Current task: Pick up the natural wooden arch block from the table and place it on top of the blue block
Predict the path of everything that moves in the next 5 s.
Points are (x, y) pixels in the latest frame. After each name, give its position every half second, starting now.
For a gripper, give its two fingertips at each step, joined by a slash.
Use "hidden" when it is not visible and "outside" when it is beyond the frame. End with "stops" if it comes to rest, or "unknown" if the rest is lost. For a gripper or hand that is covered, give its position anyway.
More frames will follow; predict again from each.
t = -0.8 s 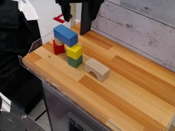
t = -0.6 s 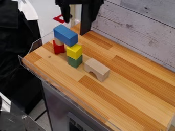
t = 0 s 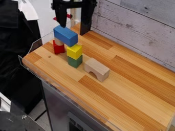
natural wooden arch block: (97, 69) (97, 69) (97, 69) (97, 69) (97, 69) (96, 70) (96, 70) (95, 68) (91, 52) (87, 31) (79, 24)
black robot gripper: (63, 27)/(86, 24) (72, 38)/(93, 34) (83, 49)/(103, 43) (90, 61)/(106, 53) (93, 69)/(108, 62) (89, 71)/(103, 65) (89, 73)/(101, 67) (91, 73)/(102, 66) (87, 56)/(99, 49) (82, 35)/(96, 28) (74, 28)/(87, 21)

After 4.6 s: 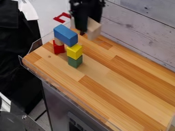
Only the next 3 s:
natural wooden arch block: (86, 27) (77, 23) (68, 20) (64, 22) (63, 27) stops
black robot gripper: (81, 31)/(95, 24) (72, 27)/(85, 21) (63, 24)/(76, 17) (59, 26)/(71, 19) (58, 30)/(71, 24) (57, 24)/(73, 18) (55, 12)/(74, 7)

